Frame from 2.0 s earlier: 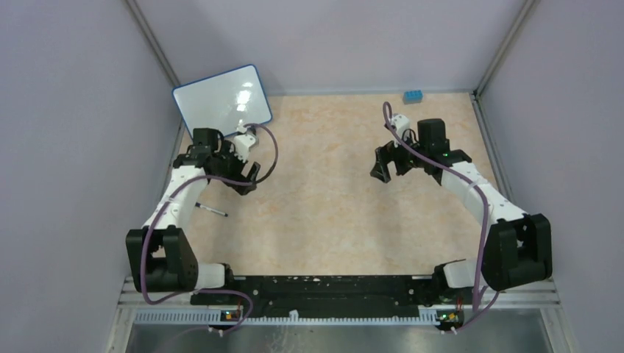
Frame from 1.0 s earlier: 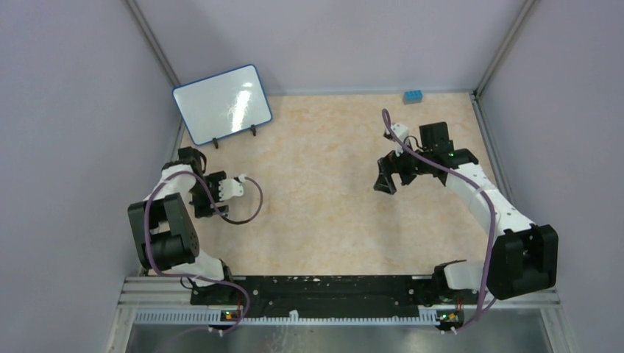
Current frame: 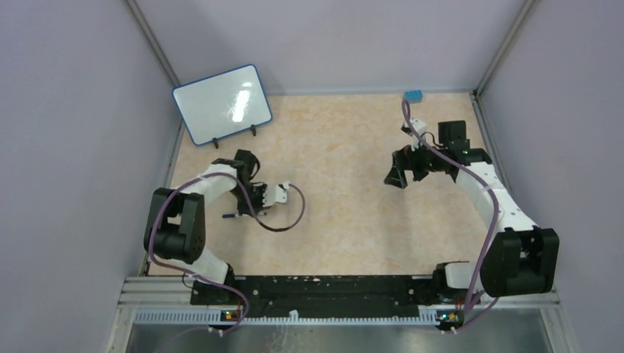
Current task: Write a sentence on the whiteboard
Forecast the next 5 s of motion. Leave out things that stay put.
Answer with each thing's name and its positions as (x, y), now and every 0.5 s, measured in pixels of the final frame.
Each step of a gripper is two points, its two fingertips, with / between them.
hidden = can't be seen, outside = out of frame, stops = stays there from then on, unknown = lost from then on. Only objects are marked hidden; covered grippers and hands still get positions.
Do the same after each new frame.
blue-framed whiteboard: (223, 105) (223, 105) (223, 105) (223, 105) (223, 105) (223, 105) (223, 105) (223, 105) (228, 112) (244, 123) (267, 135)
white marker pen: (245, 215) (301, 218) (358, 222) (367, 222) stops
blue marker cap: (228, 216) (285, 218) (341, 220) (350, 220) stops
robot's left gripper: (255, 216)/(255, 216) (333, 217)/(333, 217) (379, 219)/(380, 221) (350, 189)/(353, 203) (255, 147)/(261, 159) (228, 145)/(237, 146) (217, 145)/(224, 143) (214, 143)/(220, 142) (218, 145)/(219, 145) (234, 167)/(235, 167) (259, 179)/(266, 178)
robot's right gripper: (385, 181)/(402, 168) (414, 163)/(433, 159) (422, 156)/(441, 154) (420, 157)/(437, 155) (418, 159)/(434, 157) (417, 160)/(433, 158) (417, 160)/(433, 158) (417, 161)/(433, 158) (415, 162)/(430, 160) (404, 168)/(420, 163) (404, 169)/(419, 163)

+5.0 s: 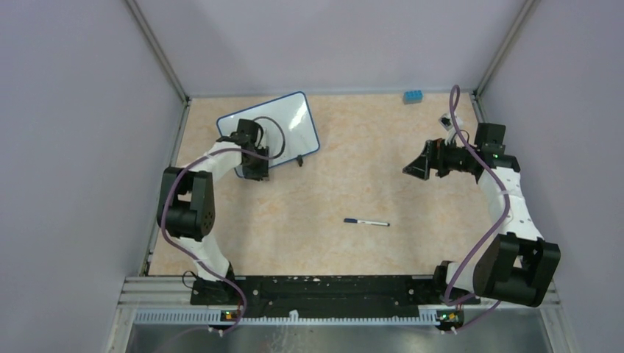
blue-framed whiteboard: (269, 136) (269, 136) (269, 136) (269, 136) (267, 136) (270, 143) (280, 165) (295, 191) (298, 198) stops
robot's left gripper: (261, 179)/(269, 179) (275, 156)/(286, 174) (276, 159)/(267, 176) (267, 172)/(258, 181) (261, 174)/(259, 176) (266, 180)/(264, 181) (286, 211)/(284, 212) (295, 242)/(293, 243) (320, 230)/(313, 238) (317, 172)/(318, 184) (284, 136)/(299, 153)
robot's right gripper: (404, 169)/(419, 163) (404, 169)/(419, 163) (404, 172)/(419, 166) (404, 173)/(419, 167) (404, 173)/(419, 167) (404, 173)/(419, 167) (404, 173)/(419, 167) (404, 175)/(419, 168) (400, 186)/(417, 174) (387, 215)/(395, 199) (378, 224)/(381, 210)

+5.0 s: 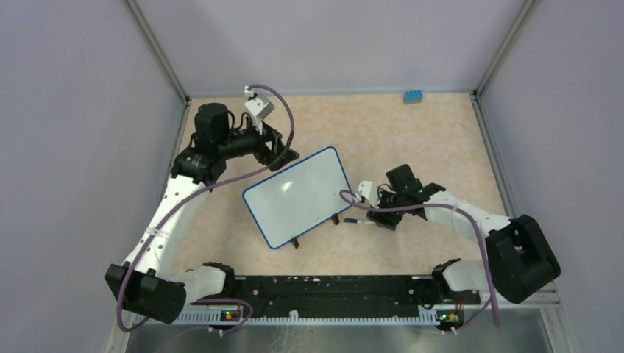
white marker pen: (367, 222) (367, 222) (363, 218) (349, 212) (352, 219) (353, 217) (346, 193) (348, 183) stops
blue marker cap: (350, 220) (350, 220) (348, 215) (333, 204) hidden hidden (325, 186) (328, 185) stops
robot's left gripper: (284, 136)/(299, 153) (270, 129)/(290, 139) (276, 134)/(292, 148) (306, 159)/(307, 191) (330, 206)/(319, 226) (325, 215)/(325, 215) (321, 189)/(321, 191) (328, 190)/(328, 191) stops
robot's right gripper: (378, 224)/(381, 210) (374, 224)/(375, 217) (373, 221)/(373, 221) (355, 213)/(355, 213) (353, 224)/(353, 224) (354, 228)/(353, 225) (362, 185)/(363, 170) (354, 183)/(355, 172) (348, 185)/(349, 179) stops

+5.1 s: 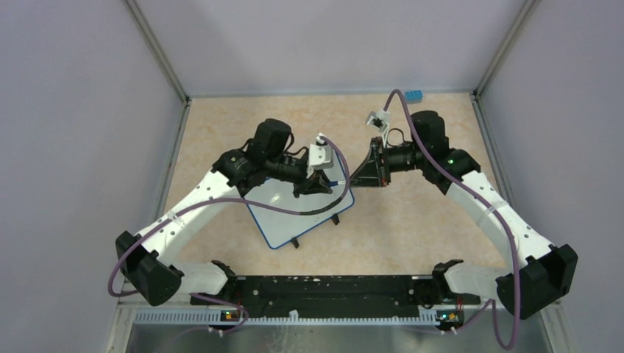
white marker pen: (352, 181) (376, 165) (411, 146) (424, 144) (427, 142) (427, 140) (427, 139) (398, 135) (345, 149) stops
blue marker cap: (331, 183) (321, 184) (369, 213) hidden hidden (392, 216) stops
robot's left gripper: (332, 188)/(332, 189) (321, 189)/(321, 191) (366, 216)/(366, 217) (389, 213)/(389, 214) (390, 216)/(391, 218) (389, 211)/(392, 221) (387, 197)/(392, 220) (319, 141)/(332, 162) (270, 144)/(283, 156) (284, 167)/(289, 172) (290, 178)/(290, 178)
robot's right gripper: (348, 182)/(348, 181) (378, 165)/(379, 164) (413, 145)/(413, 145) (426, 143)/(427, 144) (427, 142)/(427, 142) (426, 142)/(427, 142) (426, 141)/(427, 141) (392, 133)/(393, 133) (340, 150)/(340, 149) (346, 150)/(347, 149) (347, 151)/(348, 150)

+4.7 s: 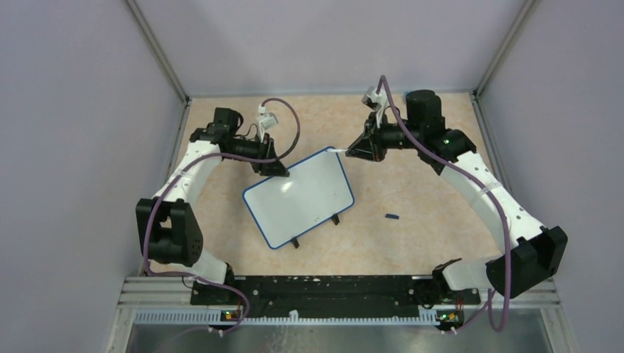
blue-framed whiteboard: (298, 198) (301, 201) (307, 205) stops
white marker pen: (348, 151) (349, 152) (348, 156) (339, 168) (314, 191) (298, 200) (288, 203) (283, 201) stops
robot's left gripper: (287, 170)/(289, 173) (292, 179)/(292, 179) (302, 183)/(302, 183) (296, 189)/(298, 190) (268, 179)/(272, 180) (268, 185)/(270, 186) stops
robot's right gripper: (347, 151)/(347, 150) (348, 151)/(348, 150) (347, 155)/(348, 154) (340, 167)/(341, 166) (311, 196)/(311, 195) (288, 195)/(289, 194) (282, 203)/(283, 201) (280, 203)/(280, 201) stops

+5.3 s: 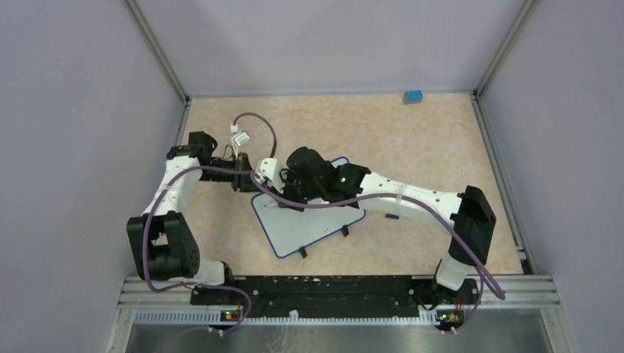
robot's right gripper: (279, 203)/(279, 202) (282, 211)/(282, 210) (281, 211)/(281, 210) (282, 209)/(282, 208) (281, 207)/(281, 206) (283, 204)/(283, 202) (285, 199)/(285, 198) (285, 198)/(286, 197) (285, 197)/(286, 196) (288, 208)/(289, 207) (291, 200)/(292, 199)

